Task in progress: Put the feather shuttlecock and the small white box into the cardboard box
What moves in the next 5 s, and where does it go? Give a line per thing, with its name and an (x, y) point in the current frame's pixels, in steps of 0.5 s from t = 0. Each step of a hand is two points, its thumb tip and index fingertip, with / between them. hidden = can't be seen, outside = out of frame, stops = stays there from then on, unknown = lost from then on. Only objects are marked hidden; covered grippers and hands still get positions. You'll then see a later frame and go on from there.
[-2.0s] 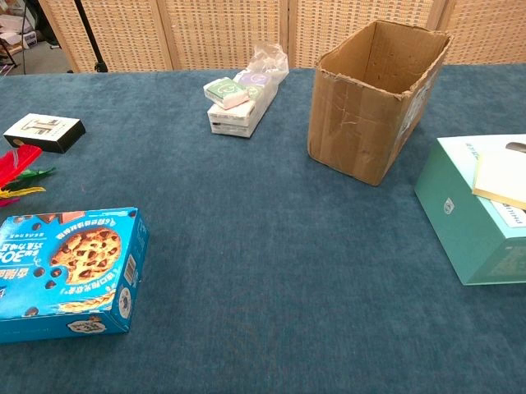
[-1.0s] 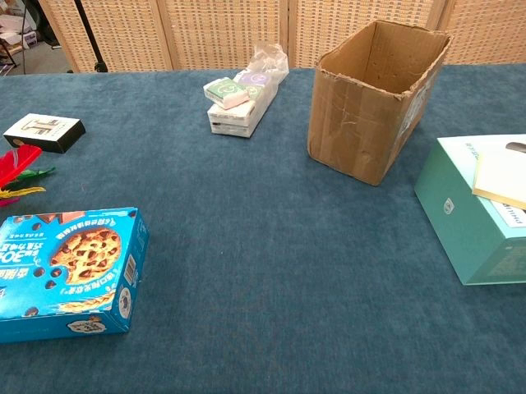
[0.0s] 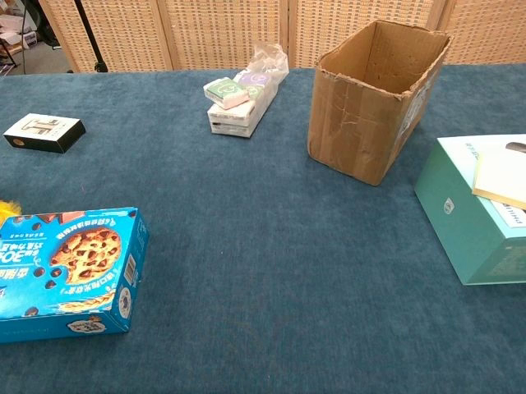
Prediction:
colorful feather shuttlecock: (4, 212) hidden (6, 115) (201, 117) (270, 178) (271, 248) stops
left robot hand: outside outside outside (174, 135)/(210, 103) (251, 175)/(311, 146) (207, 150)/(292, 75) (48, 103)/(37, 0) outside outside outside outside
right robot hand: outside outside outside outside outside outside outside (524, 144)/(476, 82) (394, 236)/(281, 172) (348, 219)/(247, 187) (345, 216)/(255, 192)

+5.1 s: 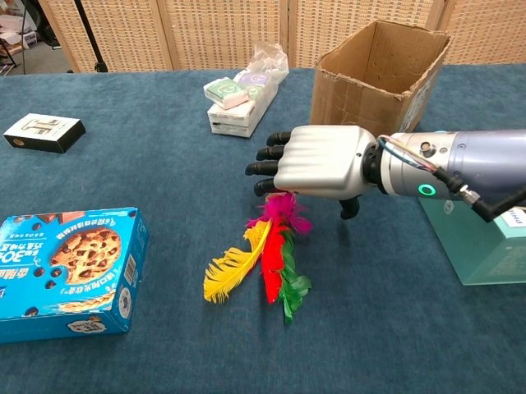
colorful feather shuttlecock: (270, 248) (275, 252) (274, 256) (261, 173) (301, 15) (363, 2) (366, 15) (360, 60) (372, 72) (380, 72) (380, 72)
right robot hand: (344, 216)/(257, 193) (325, 217)/(270, 203) (302, 207)/(268, 198) (299, 126)/(257, 108) (359, 15)/(334, 1) (396, 14)/(377, 7) (373, 46)/(362, 30) (356, 55)/(349, 6) (435, 22)/(427, 0) (515, 12)/(510, 0) outside

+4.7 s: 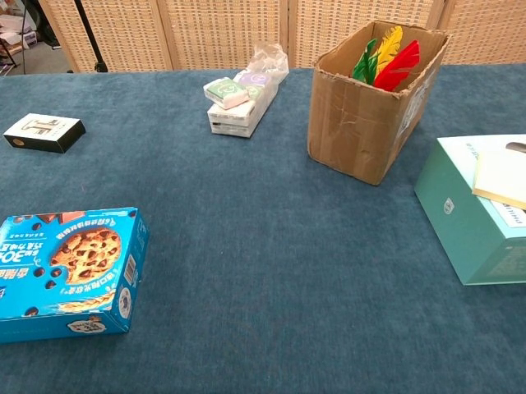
small white box with black sides: (44, 133) (44, 133) (44, 133) (41, 136) (94, 123) (167, 139) (243, 195) (286, 235) (314, 250) stops
left robot hand: outside outside (25, 145)/(63, 89) (37, 154)/(65, 118) (86, 144)/(116, 109) (150, 161)/(191, 130) (214, 210)/(273, 193) (242, 221)/(330, 204) (206, 157)/(309, 85) outside outside

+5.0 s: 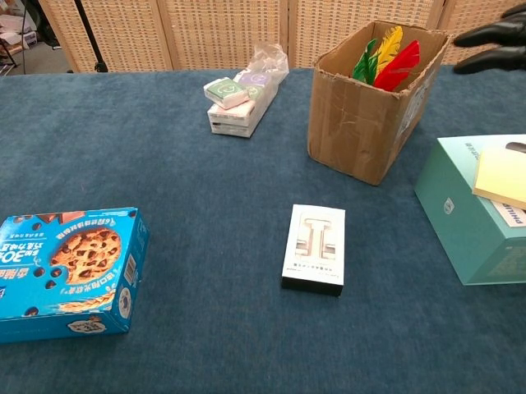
small white box with black sides: (314, 250) (314, 250) (314, 250) (314, 250) (313, 249) (299, 206) (312, 71) (367, 1) (406, 14) (401, 41) (401, 60)
right robot hand: (524, 131)/(455, 70) (455, 240)/(330, 207) (398, 254)/(277, 240) (373, 259)/(259, 247) (348, 262)/(252, 253) (328, 222)/(254, 209) outside outside outside (426, 38)/(371, 23) outside

